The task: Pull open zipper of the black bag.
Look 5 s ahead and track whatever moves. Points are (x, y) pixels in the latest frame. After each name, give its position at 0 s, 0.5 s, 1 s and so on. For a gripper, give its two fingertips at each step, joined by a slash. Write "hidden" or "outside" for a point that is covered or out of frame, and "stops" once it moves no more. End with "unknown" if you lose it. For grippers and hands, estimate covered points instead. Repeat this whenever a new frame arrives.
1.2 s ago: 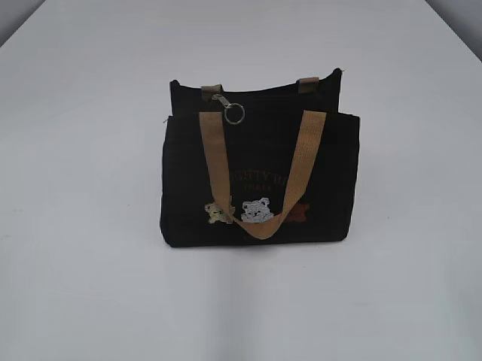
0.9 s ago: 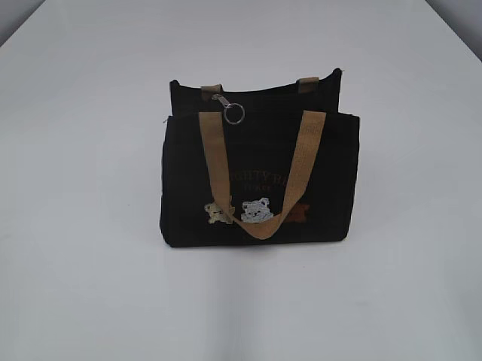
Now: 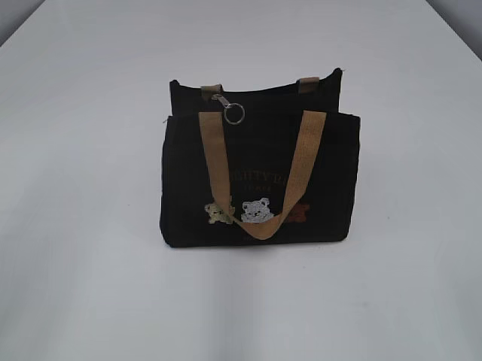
black tote bag: (259, 164) (259, 164) (259, 164) (258, 165) (258, 165) (272, 159) (271, 160) stops
metal ring zipper pull: (230, 109) (230, 109) (230, 109) (228, 108) (225, 99) (332, 83) (340, 92) (343, 101) (344, 105) stops
robot's left gripper: outside (115, 123)/(127, 145) (187, 155)/(197, 177) (198, 167)/(199, 170) (197, 167)/(199, 170) (206, 159)/(207, 162) (171, 179)/(190, 186) (64, 189)/(84, 190) outside outside outside
robot's right gripper: outside outside outside (293, 91)/(311, 67) (227, 103)/(231, 96) (343, 79)/(344, 78) (370, 131)/(394, 131) outside outside stops

